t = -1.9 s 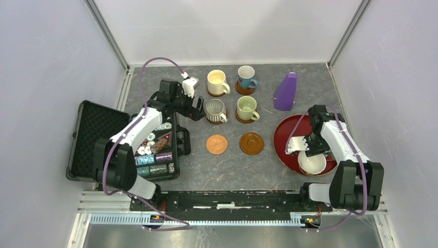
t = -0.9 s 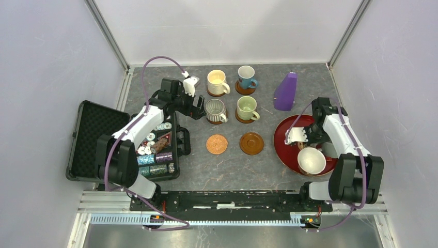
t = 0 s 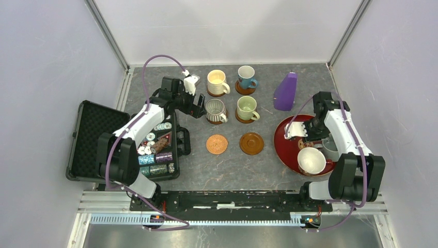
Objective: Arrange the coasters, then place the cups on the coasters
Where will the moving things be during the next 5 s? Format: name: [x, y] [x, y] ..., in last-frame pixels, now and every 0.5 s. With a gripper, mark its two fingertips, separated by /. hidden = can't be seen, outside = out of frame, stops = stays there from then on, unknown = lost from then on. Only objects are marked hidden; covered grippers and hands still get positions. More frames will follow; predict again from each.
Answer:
grey mug: [331, 147] [331, 147] [329, 145] [317, 139] [304, 133] stops
robot's right gripper: [318, 141]/[315, 133] [318, 147]/[315, 138] [317, 149]/[315, 143] [306, 136]/[305, 134] [293, 136]/[291, 132] [301, 139]/[300, 126] [311, 138]/[318, 128] [318, 139]/[325, 134] [316, 117]/[325, 112] [282, 122]/[286, 118] [287, 137]/[288, 136]

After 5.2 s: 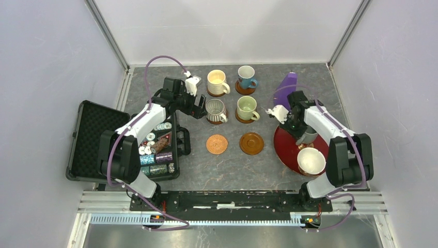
grey mug: [305, 132] [315, 130] [319, 128] [317, 127] [309, 124] [290, 104] [249, 102] [231, 116] [215, 130] [216, 140] [216, 140]
robot's left gripper: [193, 106]/[207, 113] [193, 105]/[207, 112] [194, 104]/[208, 112] [193, 106]/[207, 113] [192, 107]/[206, 114] [191, 104]/[205, 111] [180, 100]/[197, 104] [176, 103]/[194, 106] [175, 107]/[193, 110] stops
robot's right gripper: [296, 138]/[296, 137] [320, 140]/[323, 135] [328, 135]/[336, 124] [327, 134]/[332, 128] [321, 133]/[323, 131] [310, 107]/[312, 105] [253, 115]/[254, 112] [224, 134]/[226, 132] [229, 140]/[231, 138] [227, 148]/[229, 146] [225, 149]/[227, 147]

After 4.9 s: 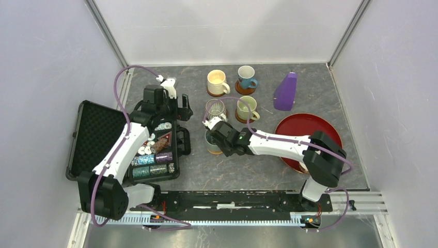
red cup with white interior: [312, 160] [312, 160] [312, 160] [312, 160] [312, 160] [312, 160] [312, 160] [312, 160] [310, 159] [308, 158] [305, 145]
robot's left gripper: [174, 110]/[192, 112] [174, 111]/[192, 113] [174, 113]/[191, 114] [173, 115]/[191, 117] [174, 115]/[191, 117] [176, 116]/[193, 118] [183, 112]/[198, 117] [185, 113]/[200, 117] [187, 110]/[201, 115] [188, 105]/[202, 110] [187, 102]/[201, 108]
robot's right gripper: [225, 149]/[227, 147] [224, 149]/[227, 147] [224, 150]/[226, 148] [224, 151]/[227, 149] [220, 156]/[230, 143] [236, 144]/[246, 130] [287, 130]/[299, 117] [331, 147]/[345, 136] [334, 166]/[341, 153] [324, 165]/[327, 152] [320, 155]/[320, 154]

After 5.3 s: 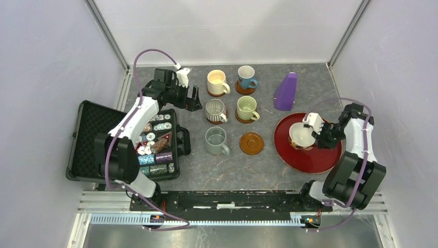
red cup with white interior: [302, 136] [277, 118] [262, 131] [253, 138] stops
robot's left gripper: [187, 102]/[201, 107] [185, 105]/[200, 110] [183, 106]/[198, 112] [181, 108]/[197, 113] [181, 108]/[196, 113] [180, 109]/[196, 115] [180, 110]/[196, 115] [180, 111]/[196, 117] [180, 111]/[196, 117] [182, 104]/[197, 110] [172, 98]/[188, 101]
robot's right gripper: [318, 145]/[318, 143] [289, 131]/[291, 129] [270, 149]/[271, 148] [266, 149]/[268, 148] [267, 152]/[268, 150] [264, 151]/[267, 148] [261, 154]/[265, 150] [258, 159]/[266, 147] [261, 142]/[271, 126] [284, 124]/[298, 113] [297, 124]/[312, 116]

